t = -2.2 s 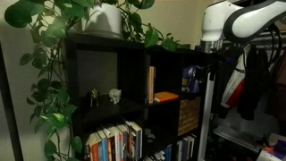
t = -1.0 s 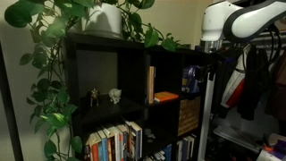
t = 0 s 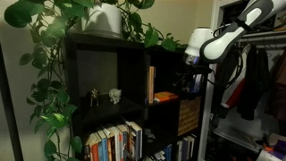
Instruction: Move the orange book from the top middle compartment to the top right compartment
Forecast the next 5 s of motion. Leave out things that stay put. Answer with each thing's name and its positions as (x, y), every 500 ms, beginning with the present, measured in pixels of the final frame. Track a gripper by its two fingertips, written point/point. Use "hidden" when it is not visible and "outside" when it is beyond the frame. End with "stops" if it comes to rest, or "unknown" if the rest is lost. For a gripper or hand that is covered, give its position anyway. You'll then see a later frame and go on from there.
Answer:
black robot gripper: (173, 86)/(182, 92) (172, 86)/(181, 92) (168, 86)/(176, 92) (165, 89)/(169, 91) (161, 91)/(163, 92) (161, 92)/(162, 93) (162, 94)/(163, 94) (163, 94)/(165, 95) (165, 94)/(167, 95) (164, 94)/(165, 94) (163, 93)/(164, 94)

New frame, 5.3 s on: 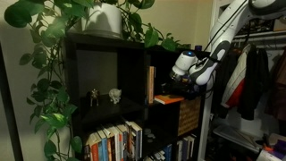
black robot gripper: (162, 93)/(163, 93) (160, 94)/(167, 95) (159, 95)/(172, 97) (166, 92)/(178, 95) (173, 90)/(183, 93) (178, 91)/(183, 93) (179, 90)/(180, 98) (179, 91)/(179, 100) (178, 91)/(178, 101) (174, 92)/(175, 103) (171, 94)/(171, 104)

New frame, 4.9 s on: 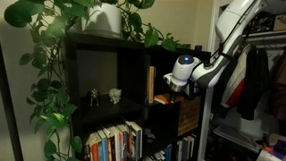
orange book: (169, 98) (169, 98) (168, 98) (169, 98) (170, 98) (172, 98) (174, 100) (178, 98) (180, 97) (183, 95) (190, 88)
black robot gripper: (172, 93)/(172, 104) (169, 94)/(170, 104) (167, 96)/(168, 104) (166, 97)/(167, 102) (166, 96)/(166, 100) (166, 93)/(166, 96) (167, 92)/(166, 95) (170, 87)/(169, 89) (173, 86)/(171, 88) (176, 84)/(174, 86) (184, 76)/(182, 78)

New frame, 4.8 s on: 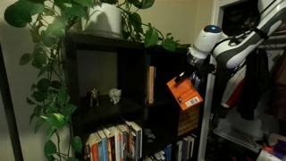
orange book: (185, 93) (198, 83) (205, 81) (199, 81) (189, 81) (186, 83) stops
black robot gripper: (178, 80)/(177, 83) (192, 71)/(190, 72) (200, 69)/(198, 70) (196, 69)/(195, 70) (187, 70)/(185, 71) (184, 73)/(182, 74) (184, 72)/(181, 74) (186, 68)/(181, 70) (189, 66)/(183, 69) (193, 65)/(187, 67) (195, 71)/(188, 73)

